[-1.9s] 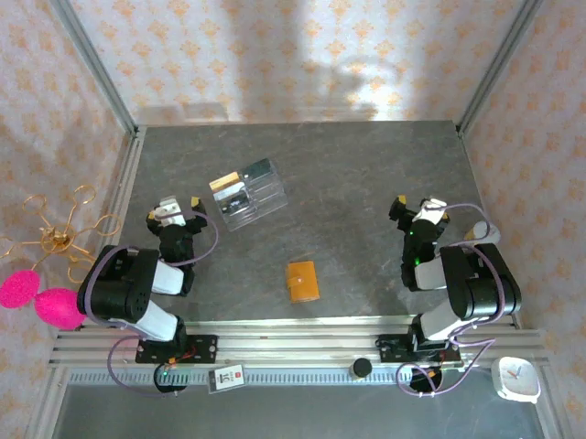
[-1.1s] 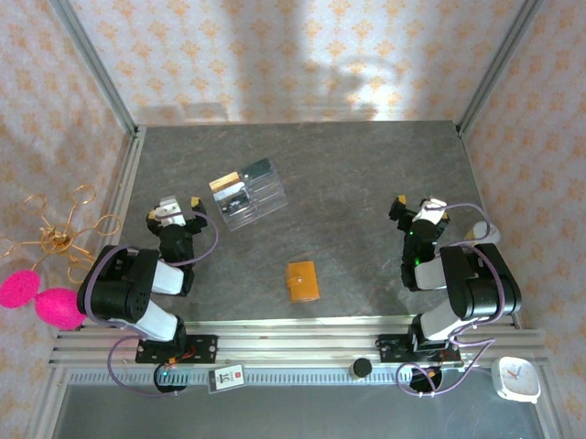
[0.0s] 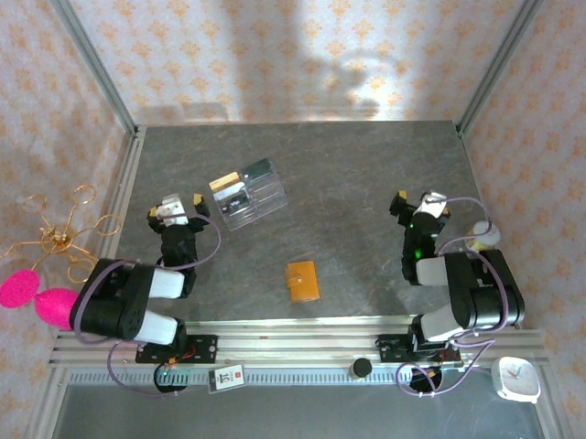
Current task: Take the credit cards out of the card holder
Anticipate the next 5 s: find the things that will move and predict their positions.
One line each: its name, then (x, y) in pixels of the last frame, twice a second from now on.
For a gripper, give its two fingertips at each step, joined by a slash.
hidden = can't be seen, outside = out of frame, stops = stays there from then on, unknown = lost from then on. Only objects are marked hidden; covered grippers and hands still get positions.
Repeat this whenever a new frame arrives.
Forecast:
clear acrylic card stand: (248, 194) (248, 194) (248, 194) (248, 194) (248, 194) (252, 194) (267, 194) (268, 194) (268, 194) (274, 195) (288, 197)
robot's left gripper: (160, 205)/(193, 196) (145, 200)/(168, 181) (174, 198)/(186, 183) (196, 186)/(208, 177) (211, 184)/(224, 179) (214, 188)/(227, 183) (219, 192)/(233, 187) (225, 204)/(238, 198) stops
robot's right gripper: (406, 194)/(436, 205) (423, 166)/(441, 188) (322, 184)/(338, 188) (280, 180)/(294, 181) (278, 184)/(289, 184) (281, 185)/(285, 185) (313, 193)/(316, 194) (296, 193)/(310, 193) (296, 193)/(309, 194) (299, 193)/(304, 193) (320, 202)/(325, 203)

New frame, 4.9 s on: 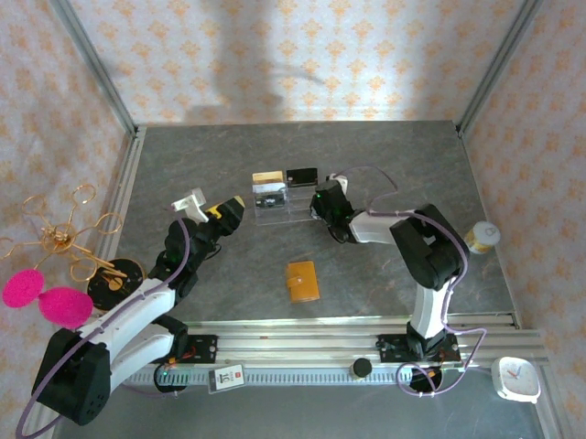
clear acrylic card stand: (287, 197) (293, 199) (299, 201) stops
orange card wallet: (303, 281) (303, 281) (303, 281) (303, 281) (303, 281) (303, 281) (303, 281) (301, 284) (306, 273) (309, 264) (309, 264)
robot's left gripper: (225, 203)/(239, 198) (226, 209)/(240, 204) (258, 233)/(272, 232) (267, 253)/(280, 253) (255, 247)/(273, 246) (244, 241)/(267, 241) (247, 242)/(269, 242) (244, 239)/(266, 239) (244, 239)/(267, 239) (265, 238)/(273, 238) (297, 232)/(297, 232)
robot's right gripper: (317, 200)/(321, 201) (325, 206)/(338, 210) (332, 220)/(346, 222) (317, 258)/(330, 259) (293, 273)/(320, 266) (286, 285)/(316, 276) (291, 294)/(311, 278) (289, 305)/(315, 283) (319, 282)/(346, 272) (344, 249)/(356, 252) (338, 269)/(343, 270)

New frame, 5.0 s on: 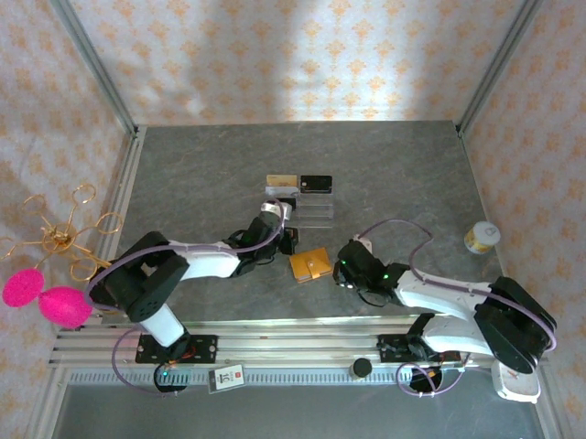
orange card wallet: (309, 264) (310, 264) (313, 271) (315, 278) (316, 279) (316, 279) (317, 278) (316, 277) (309, 266) (303, 260) (304, 262)
robot's left gripper: (297, 232)/(297, 232) (296, 245)/(296, 245) (297, 277)/(297, 277) (290, 281)/(302, 283) (298, 286)/(308, 287) (305, 284)/(313, 284) (304, 282)/(315, 282) (308, 283)/(310, 283) (299, 269)/(299, 269) (293, 263)/(293, 263) (292, 263)/(292, 262)
robot's right gripper: (338, 269)/(343, 270) (336, 270)/(340, 271) (332, 265)/(336, 265) (327, 253)/(336, 253) (333, 273)/(338, 273) (328, 274)/(331, 274) (328, 273)/(330, 273) (325, 271)/(327, 271) (307, 252)/(327, 251) (299, 255)/(321, 252) (303, 254)/(311, 253)

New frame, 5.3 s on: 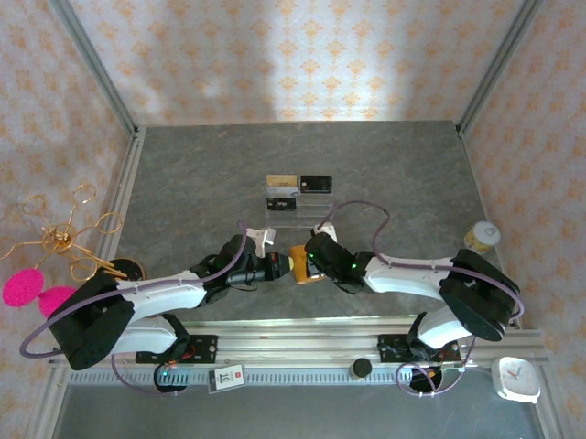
orange card wallet: (308, 262) (307, 263) (305, 262) (302, 262) (300, 262) (298, 262) (301, 260) (301, 259) (294, 256) (292, 245) (287, 237)
robot's left gripper: (292, 262)/(293, 262) (282, 263)/(292, 262) (281, 257)/(291, 257) (282, 255)/(292, 255) (280, 250)/(289, 251) (275, 255)/(286, 256) (279, 256)/(289, 258) (277, 254)/(286, 256) (277, 256)/(286, 258) (274, 249)/(282, 252) (273, 244)/(279, 248)
robot's right gripper: (313, 255)/(313, 255) (313, 259)/(331, 258) (312, 266)/(326, 264) (314, 262)/(314, 262) (313, 262)/(313, 262) (310, 263)/(310, 263) (306, 259)/(315, 258) (300, 263)/(322, 259) (306, 258)/(306, 258) (305, 244)/(305, 244) (303, 237)/(303, 237)

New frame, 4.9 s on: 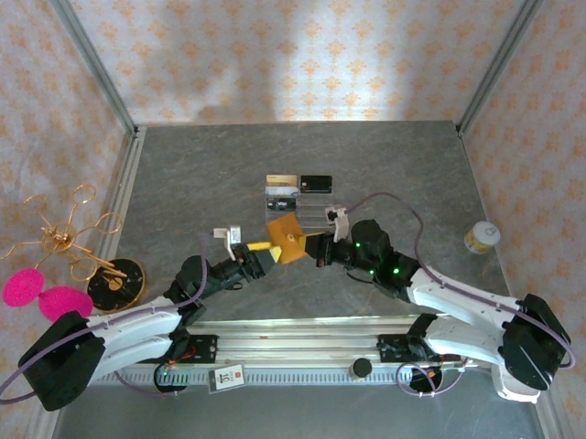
orange card wallet: (287, 238) (286, 236) (283, 238) (291, 235) (288, 237) (287, 240) (290, 242) (297, 251) (297, 252) (298, 255) (301, 257)
robot's left gripper: (273, 244)/(280, 249) (275, 244)/(279, 248) (277, 246)/(277, 246) (287, 242)/(287, 242) (285, 242)/(285, 242) (283, 245)/(283, 245) (284, 248)/(285, 248) (292, 257)/(292, 257) (291, 257)/(292, 257) (292, 258)/(293, 258) (272, 252)/(282, 251)
robot's right gripper: (302, 239)/(302, 239) (300, 237)/(300, 237) (295, 238)/(297, 238) (295, 219)/(310, 220) (289, 230)/(304, 230) (295, 232)/(295, 232) (320, 241)/(320, 241) (317, 246)/(336, 245) (313, 251)/(322, 250) (316, 251)/(316, 251) (308, 257)/(308, 257)

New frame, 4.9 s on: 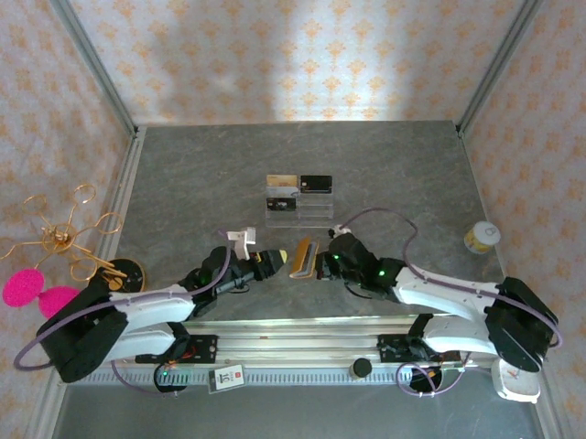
orange card wallet: (304, 258) (290, 254) (301, 258) (305, 259) (307, 259) (308, 261) (309, 261) (305, 262) (302, 264) stops
robot's left gripper: (276, 254)/(285, 253) (264, 250)/(275, 249) (274, 256)/(282, 255) (274, 249)/(285, 248) (280, 253)/(285, 252) (282, 255)/(286, 254) (287, 257)/(291, 256) (283, 255)/(283, 255) (279, 258)/(279, 258) stops
robot's right gripper: (318, 259)/(318, 259) (305, 251)/(305, 251) (340, 264)/(340, 264) (340, 263)/(340, 263) (340, 263)/(340, 263) (339, 262)/(339, 262) (336, 262)/(336, 262) (324, 259)/(339, 260) (297, 249)/(312, 247) (286, 267)/(302, 264) (293, 259)/(311, 255)

